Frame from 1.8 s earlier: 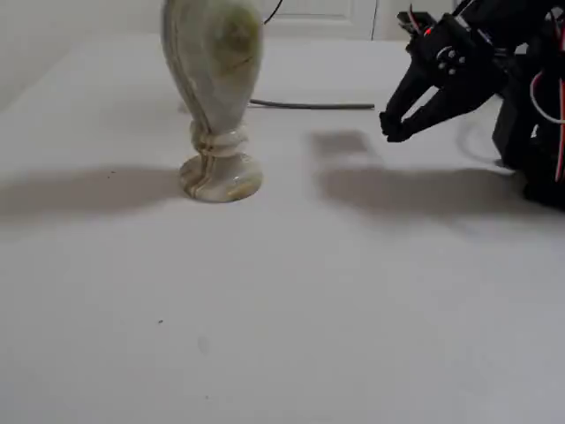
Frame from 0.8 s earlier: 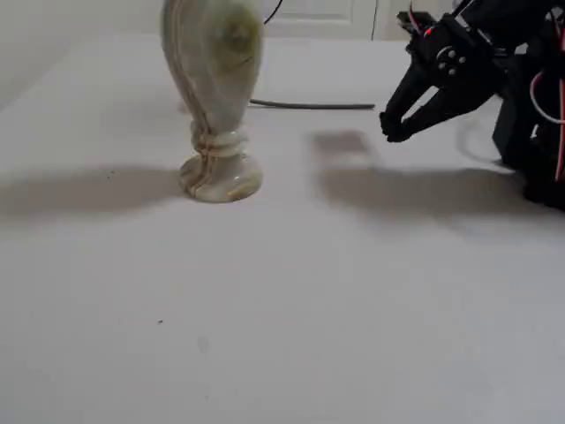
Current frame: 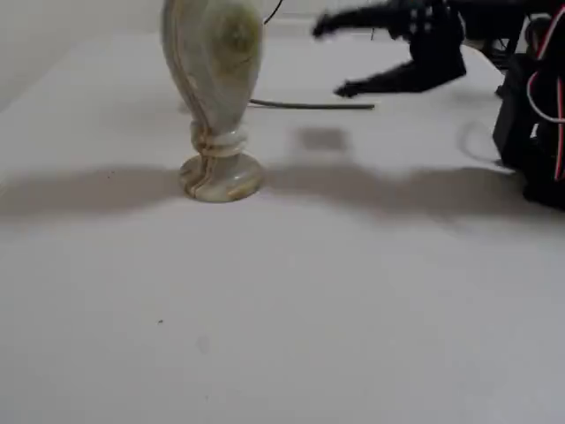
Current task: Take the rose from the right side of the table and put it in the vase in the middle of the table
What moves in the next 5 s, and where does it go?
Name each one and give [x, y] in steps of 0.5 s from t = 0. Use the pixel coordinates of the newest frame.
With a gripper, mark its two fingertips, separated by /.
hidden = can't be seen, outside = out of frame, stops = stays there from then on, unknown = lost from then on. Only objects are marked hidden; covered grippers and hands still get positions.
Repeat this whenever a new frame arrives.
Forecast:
red rose with green stem: [280, 98] [280, 98] [280, 98] [280, 98] [281, 100] [283, 106] [279, 83] [279, 48] hidden hidden hidden
black robot gripper: [312, 34]/[335, 93] [263, 12]/[282, 66] [241, 63]/[258, 98] [240, 95]/[252, 120] [236, 102]/[246, 122] [245, 115]/[251, 126] [243, 88]/[246, 95] [236, 37]/[239, 43] outside outside outside

